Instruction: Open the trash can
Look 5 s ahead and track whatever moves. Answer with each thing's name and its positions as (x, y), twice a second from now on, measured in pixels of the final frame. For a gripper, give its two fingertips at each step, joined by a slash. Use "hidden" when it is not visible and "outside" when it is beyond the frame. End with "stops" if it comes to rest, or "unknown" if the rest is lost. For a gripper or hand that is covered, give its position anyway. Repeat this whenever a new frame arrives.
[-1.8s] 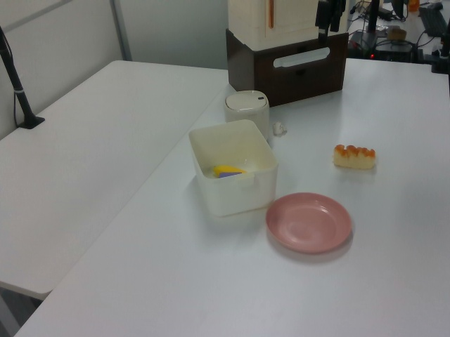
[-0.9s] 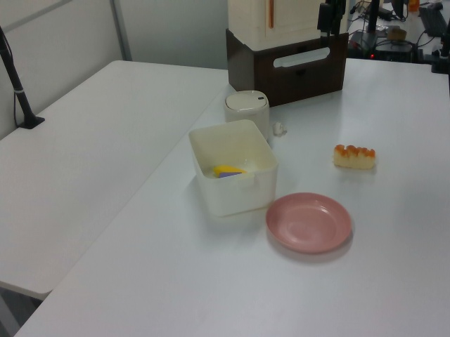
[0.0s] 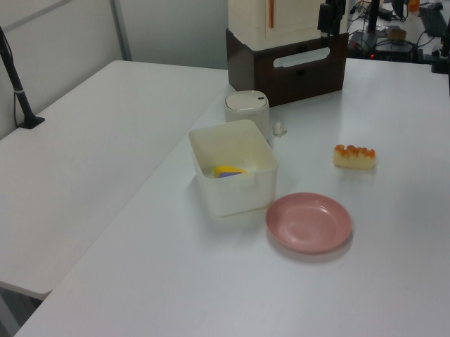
gripper: (334, 36)/(324, 47) (334, 37)/(324, 48) (334, 37)/(324, 48) (334, 37)/(324, 48) (334, 37)/(324, 48) (334, 38)/(325, 48) (334, 38)/(325, 48) (332, 42)/(325, 50) (311, 60)/(311, 60) (281, 69)/(280, 69) (269, 83)/(268, 83)

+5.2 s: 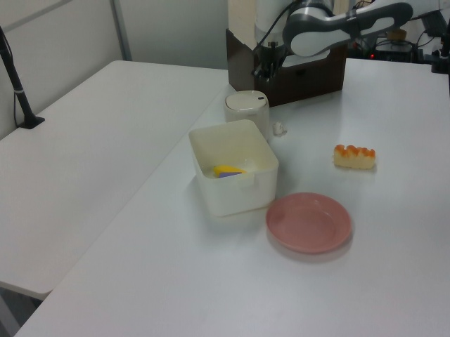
white trash can lid: (246, 100) (246, 100) (246, 100) (246, 101) (246, 101) (246, 101) (241, 96) (232, 89) stops
gripper: (269, 83)/(269, 83) (263, 89)/(262, 90) (261, 95)/(261, 95) (260, 95)/(260, 95) (260, 95)/(260, 95) (260, 95)/(259, 95) (259, 84)/(259, 84) (272, 56)/(272, 56) (306, 59)/(306, 59) (319, 39)/(319, 39) (326, 34)/(326, 35)

